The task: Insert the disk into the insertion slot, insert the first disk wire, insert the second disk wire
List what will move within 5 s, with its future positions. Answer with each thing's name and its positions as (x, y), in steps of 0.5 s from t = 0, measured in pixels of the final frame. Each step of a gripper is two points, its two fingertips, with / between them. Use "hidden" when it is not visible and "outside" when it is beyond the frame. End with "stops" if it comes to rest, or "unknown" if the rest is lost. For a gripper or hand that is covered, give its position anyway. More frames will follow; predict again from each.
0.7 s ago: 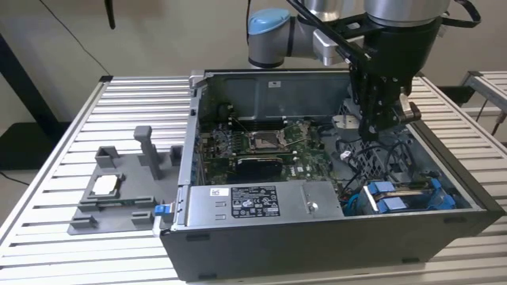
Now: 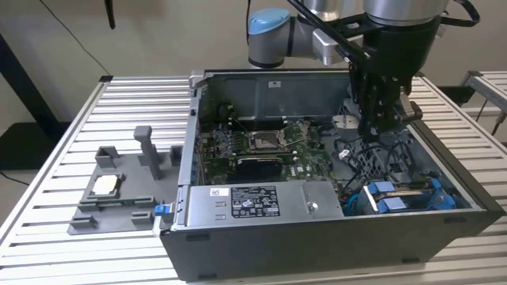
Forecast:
black disk cable with white tag: (349, 150) (350, 150) (352, 151) (355, 152) (358, 153) (362, 153) (366, 154) (370, 155) (372, 156) stops
gripper: (366, 134)/(372, 141) (369, 138)/(372, 142) (370, 141)/(372, 143) (371, 142)/(373, 145) (378, 144)/(380, 147) (384, 149)/(386, 152) (389, 154)/(391, 156) (394, 159)/(397, 162) (400, 165)/(403, 168) (403, 168)/(406, 171) (403, 168)/(405, 171)

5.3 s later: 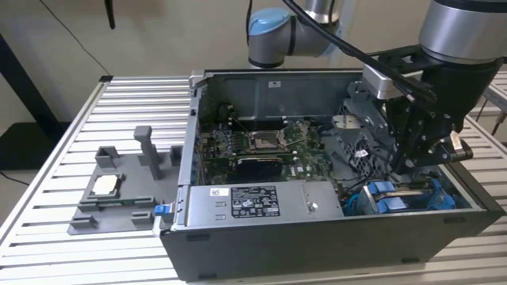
gripper: (401, 169)/(403, 172) (405, 170)/(408, 173) (407, 171)/(409, 174) (406, 171)/(408, 174) (405, 172)/(408, 175) (404, 175)/(407, 178) (404, 177)/(406, 180) (404, 179)/(407, 182) (404, 181)/(406, 184) (403, 182)/(406, 186) (404, 179)/(409, 187)

